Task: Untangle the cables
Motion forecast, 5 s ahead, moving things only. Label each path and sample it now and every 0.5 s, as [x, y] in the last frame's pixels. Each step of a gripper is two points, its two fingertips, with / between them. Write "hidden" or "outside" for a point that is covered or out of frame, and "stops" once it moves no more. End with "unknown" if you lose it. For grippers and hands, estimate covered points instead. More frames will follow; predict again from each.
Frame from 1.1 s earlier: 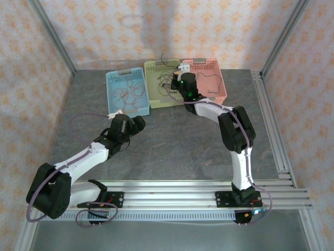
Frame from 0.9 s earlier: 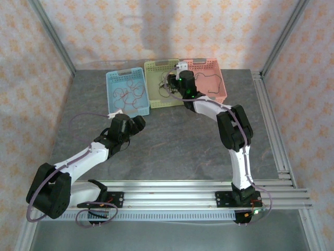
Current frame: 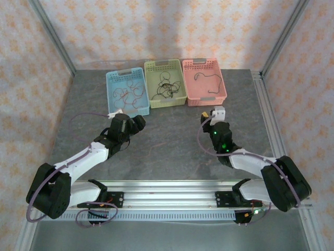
robot's left gripper: [129, 126]/[141, 119] [129, 126]/[141, 118] [129, 126]/[141, 118] [129, 125]/[141, 118] [129, 126]/[141, 118] [112, 118]/[127, 109] [83, 134]/[100, 124] [101, 116]/[118, 113] [97, 119]/[114, 116] [100, 119]/[117, 118] [99, 117]/[117, 115]
robot's right gripper: [205, 113]/[214, 112] [217, 113]/[226, 114] [225, 114]/[235, 115] [230, 117]/[241, 119] [235, 114]/[246, 118] [228, 113]/[246, 118] stops

